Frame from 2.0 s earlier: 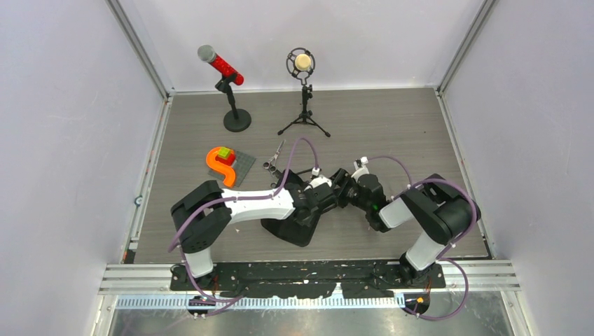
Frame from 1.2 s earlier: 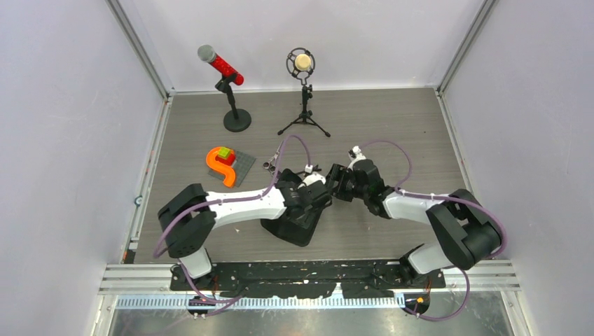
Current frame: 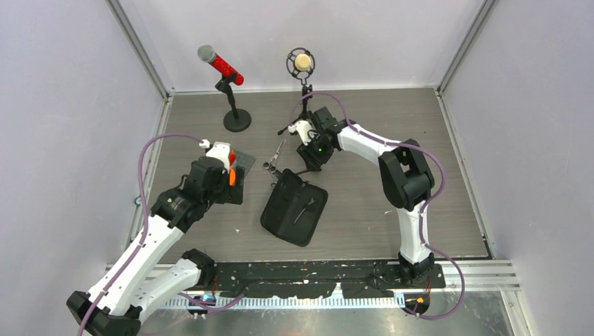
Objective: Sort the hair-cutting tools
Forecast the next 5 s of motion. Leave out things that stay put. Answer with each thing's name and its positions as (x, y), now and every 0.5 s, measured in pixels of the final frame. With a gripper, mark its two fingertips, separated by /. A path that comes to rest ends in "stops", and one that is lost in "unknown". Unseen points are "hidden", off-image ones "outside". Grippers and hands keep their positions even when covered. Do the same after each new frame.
black hair clip: (309, 171) (312, 175) (316, 178) (320, 182) (326, 180) (331, 174) (304, 177) (285, 183) (277, 190) (266, 190) (266, 193)
robot's left gripper: (213, 185)/(241, 189) (216, 189)/(243, 193) (217, 188)/(243, 193) (217, 188)/(243, 193) (217, 188)/(243, 193) (221, 187)/(247, 192) (254, 177)/(273, 182) (277, 164)/(288, 170) (281, 169)/(282, 169) (264, 174)/(265, 173) (263, 178)/(264, 178)
robot's right gripper: (310, 170)/(317, 161) (312, 173)/(314, 169) (321, 181)/(328, 173) (321, 184)/(329, 173) (324, 182)/(326, 179) (335, 173)/(337, 172) (305, 184)/(306, 184) (285, 186)/(285, 186) (282, 190)/(282, 187) (278, 201)/(286, 187) (263, 199)/(271, 188)

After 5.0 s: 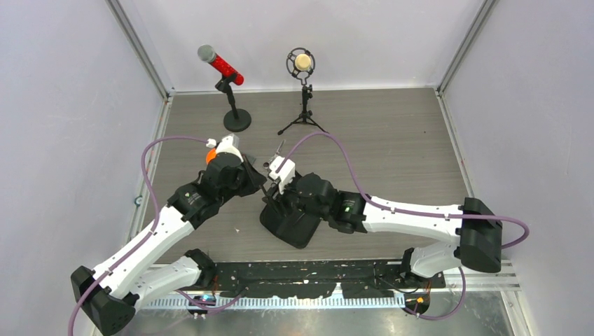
black zip tool case: (295, 209) (295, 209) (295, 209) (295, 209) (297, 212) (300, 217) (302, 217) (306, 215) stops
black hair clip: (266, 193) hidden hidden hidden hidden (320, 217) (322, 216) (324, 216) (324, 215) (323, 215) hidden
robot's left gripper: (264, 178)/(264, 178) (264, 178)/(265, 178) (262, 178)/(269, 175) (250, 176)/(270, 175) (266, 193)/(285, 197) (284, 195)/(284, 195) (280, 202)/(281, 202) (282, 203)/(283, 203) stops
robot's right gripper: (263, 200)/(271, 190) (266, 201)/(270, 196) (272, 196)/(275, 194) (293, 197)/(295, 196) (316, 207)/(319, 206) (318, 218)/(320, 217) (321, 231)/(323, 231) (323, 238)/(325, 238) (321, 231)/(323, 232) (315, 223)/(321, 224) (320, 218)/(335, 218)

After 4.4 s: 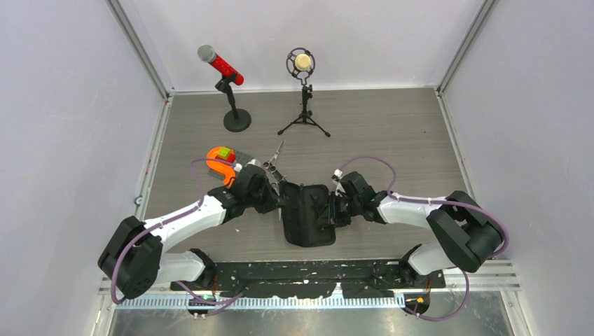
black zip tool case: (308, 215) (308, 216) (308, 216) (308, 216) (308, 216) (307, 216) (305, 215) (307, 215) (317, 216) (329, 210) (333, 207)
black hair clip: (323, 215) hidden hidden hidden hidden hidden (324, 216) (324, 215) (330, 215) (343, 206) (347, 203)
black hair clip: (316, 213) hidden hidden hidden hidden hidden (314, 213) (315, 214) (326, 216) (340, 209) (344, 206)
robot's left gripper: (284, 204)/(285, 203) (285, 204)/(285, 203) (284, 205)/(284, 204) (283, 205)/(284, 204) (283, 205)/(284, 204) (283, 205)/(284, 204) (283, 202)/(284, 202) (283, 203)/(283, 203) (290, 204)/(290, 204) (308, 197)/(309, 196) (281, 188)/(299, 184)
robot's right gripper: (317, 225)/(320, 225) (318, 217)/(333, 218) (314, 227)/(324, 220) (316, 230)/(321, 225) (321, 232)/(325, 227) (324, 230)/(328, 227) (320, 230)/(323, 228) (318, 227)/(320, 226) (323, 216)/(334, 212) (338, 198)/(362, 197) (344, 196)/(368, 195)

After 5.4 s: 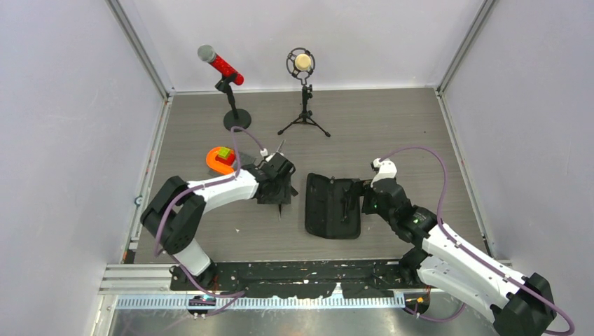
black zip tool case: (333, 207) (333, 207) (333, 207) (333, 207) (333, 207) (333, 207) (333, 207) (333, 207) (333, 207) (337, 202) (339, 192)
black hair clip: (347, 203) (347, 203) (347, 203) (347, 203) (347, 203) (347, 203) (347, 203) hidden hidden hidden (353, 191)
black hair clip: (344, 206) (344, 206) (344, 206) (344, 206) (344, 206) (344, 206) (344, 206) hidden hidden hidden (351, 193)
silver scissors: (278, 199) (277, 200) (281, 195) (295, 196) hidden hidden (327, 202) (328, 209) (329, 215) (325, 214) (321, 213)
robot's left gripper: (271, 201)/(286, 201) (279, 203)/(281, 203) (275, 195)/(277, 195) (288, 203)/(289, 204) (296, 206)/(297, 207) (295, 198)/(299, 210) (298, 187)/(312, 196) (297, 211)/(310, 213) (303, 220)/(309, 221) (310, 207)/(311, 207) (312, 205)/(312, 205)
robot's right gripper: (346, 197)/(371, 195) (347, 197)/(372, 195) (339, 194)/(363, 189) (319, 191)/(336, 182) (309, 201)/(317, 197) (316, 204)/(317, 203) (335, 203)/(336, 202) (334, 216)/(336, 215) (336, 218)/(337, 217) (334, 217)/(335, 216) (331, 213)/(333, 212)

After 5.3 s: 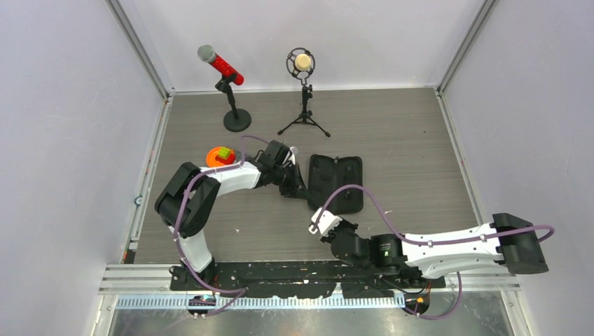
silver scissors: (317, 213) (316, 216) (314, 214) (313, 214) (310, 214) (308, 213) (305, 212) (309, 212) (313, 213) (312, 212) (310, 210)
robot's right gripper: (328, 216)/(329, 215) (319, 220)/(321, 219) (317, 222)/(319, 221) (315, 220)/(316, 219) (311, 218)/(312, 216) (308, 218)/(308, 217) (306, 217)/(306, 216) (309, 217)/(309, 216) (315, 219)/(315, 217) (314, 216)/(315, 214) (310, 214)/(310, 213)

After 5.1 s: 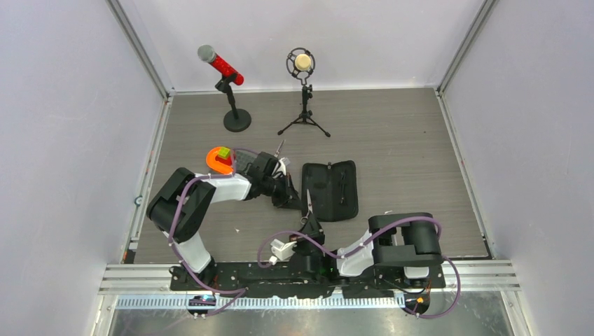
black zip tool case: (329, 191) (329, 187) (328, 184) (327, 186) (327, 187) (328, 175) (328, 176) (327, 181) (328, 184) stops
black hair clip: (343, 187) (342, 184) (342, 180) (342, 182) (342, 183) (342, 172) (341, 172) (341, 177) (342, 180) stops
black hair clip: (342, 190) (341, 186) (340, 183) (340, 185) (340, 186) (341, 174) (340, 175) (339, 180) (341, 183) stops
robot's left gripper: (303, 207)/(303, 206) (302, 198)/(302, 198) (302, 201)/(302, 200) (301, 202)/(302, 202) (301, 203)/(302, 203) (303, 188)/(303, 188) (302, 191)/(302, 190) (301, 198)/(301, 197) stops

